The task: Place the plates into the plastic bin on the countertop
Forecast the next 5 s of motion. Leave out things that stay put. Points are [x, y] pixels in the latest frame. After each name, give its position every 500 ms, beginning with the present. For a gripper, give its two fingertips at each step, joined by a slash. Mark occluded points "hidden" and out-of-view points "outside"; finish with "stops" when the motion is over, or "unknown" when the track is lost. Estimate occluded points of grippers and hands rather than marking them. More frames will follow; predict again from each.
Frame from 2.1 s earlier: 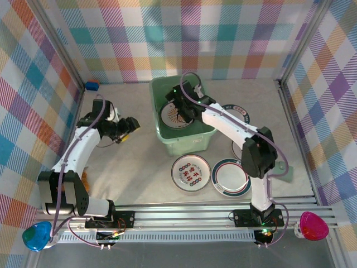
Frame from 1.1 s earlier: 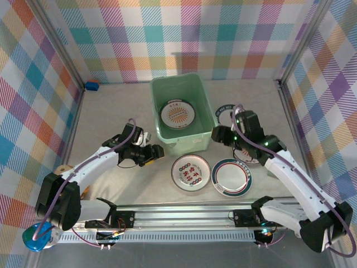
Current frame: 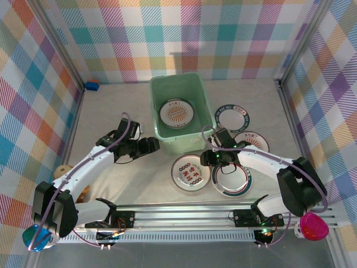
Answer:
robot's right gripper: [202, 162]/[211, 162] [201, 163]/[209, 163] [201, 164]/[209, 164] [201, 164]/[211, 164] [202, 163]/[212, 162] [194, 160]/[204, 159] [199, 161]/[209, 159] [200, 166]/[209, 164] [201, 165]/[208, 164] [201, 165]/[205, 164] [202, 163]/[204, 163]

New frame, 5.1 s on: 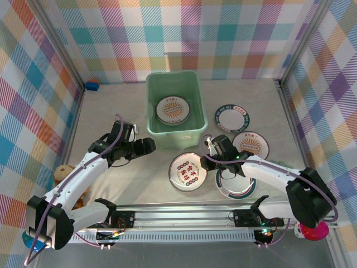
white plate with red characters: [188, 172] [187, 173] [186, 172] [184, 169] [175, 160] [169, 128] [169, 104] [173, 97] [175, 101] [176, 103] [176, 104]
robot's left gripper: [141, 151]/[154, 147] [141, 151]/[153, 146] [140, 152]/[153, 148] [138, 151]/[150, 146] [127, 141]/[140, 136] [121, 119]/[136, 114] [133, 108]/[146, 102] [142, 108]/[153, 102] [152, 118]/[162, 111] [155, 119]/[165, 112] [150, 118]/[161, 112]
robot's right gripper: [201, 162]/[204, 162] [201, 163]/[201, 162] [201, 161]/[201, 161] [200, 158]/[200, 158] [192, 149]/[192, 149] [187, 117]/[187, 117] [189, 89]/[189, 89] [188, 93]/[188, 93] [186, 96]/[186, 96] [190, 105]/[190, 105] [189, 105]/[189, 105]

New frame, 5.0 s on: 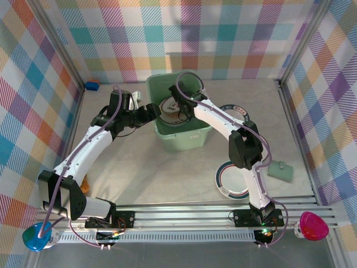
robot's left gripper: [150, 118]/[161, 112] [149, 119]/[160, 113] [148, 120]/[159, 114] [145, 120]/[157, 114] [144, 121]/[156, 115] [146, 120]/[159, 114] [149, 123]/[160, 119] [152, 120]/[159, 118] [150, 119]/[155, 117] stops
robot's right gripper: [189, 105]/[189, 105] [186, 103]/[190, 108] [178, 102]/[188, 114] [176, 89]/[190, 99] [232, 87]/[244, 95] [247, 112]/[256, 118] [245, 113]/[254, 117] [243, 117]/[252, 122] [243, 118]/[249, 121] [243, 120]/[247, 123] [243, 120]/[244, 121]

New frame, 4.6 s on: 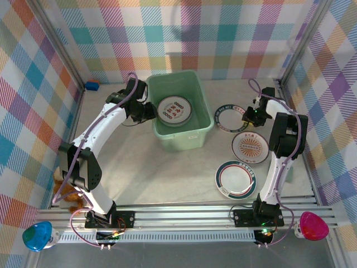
white plate with dark lettered rim: [231, 118] [229, 116] [232, 110] [228, 90] [191, 85] [180, 103] [177, 107] [176, 107] [175, 108] stops
robot's left gripper: [149, 118]/[155, 116] [150, 118]/[155, 116] [150, 119]/[157, 116] [148, 117]/[157, 113] [140, 115]/[150, 111] [139, 117]/[149, 113] [137, 118]/[147, 114] [136, 118]/[146, 114] stops
robot's right gripper: [244, 121]/[247, 122] [243, 120]/[244, 120] [247, 111]/[247, 112] [251, 89]/[252, 89] [208, 84]/[208, 84] [196, 101]/[196, 101] [191, 104]/[191, 104] [188, 108]/[188, 108] [185, 108]/[185, 108] [183, 110]/[183, 110] [182, 111]/[182, 111]

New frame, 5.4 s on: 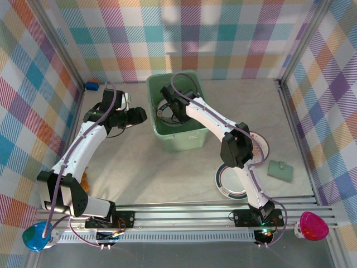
orange sunburst plate: [250, 147] [250, 147] [250, 147] [250, 147] [250, 147] [250, 147] [251, 147] [252, 148] [252, 148] [249, 147] [243, 145]
robot's left gripper: [134, 120]/[144, 116] [134, 121]/[144, 117] [134, 121]/[144, 117] [135, 121]/[145, 117] [135, 120]/[145, 116] [140, 121]/[151, 118] stops
robot's right gripper: [182, 113]/[182, 114] [181, 114]/[181, 115] [174, 109]/[183, 122] [170, 107]/[183, 120] [174, 97]/[194, 103] [242, 114]/[259, 124] [254, 137]/[268, 149] [256, 141]/[269, 151] [259, 139]/[273, 147] [260, 143]/[269, 149] [255, 143]/[259, 146]

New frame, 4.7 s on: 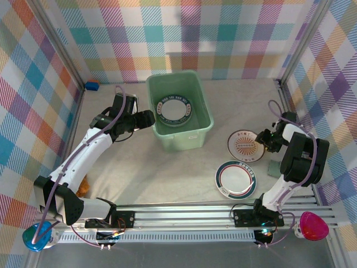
orange sunburst plate: [246, 146] [241, 145] [237, 141] [238, 137] [242, 131] [245, 126] [225, 109] [205, 92] [191, 96] [176, 101] [173, 103]
robot's left gripper: [140, 122]/[152, 118] [140, 123]/[153, 119] [141, 123]/[153, 119] [139, 124]/[151, 120] [138, 122]/[150, 118] [138, 122]/[149, 118] [136, 122]/[148, 118] [138, 119]/[150, 116] [134, 115]/[146, 111] [130, 115]/[143, 111] [129, 118]/[142, 113]
robot's right gripper: [257, 142]/[264, 147] [252, 142]/[258, 146] [252, 144]/[254, 146] [253, 141]/[253, 142] [255, 139]/[256, 139] [263, 130]/[263, 130] [261, 109]/[261, 109] [223, 94]/[223, 94] [198, 96]/[198, 96] [186, 100]/[186, 100] [186, 105]/[186, 105]

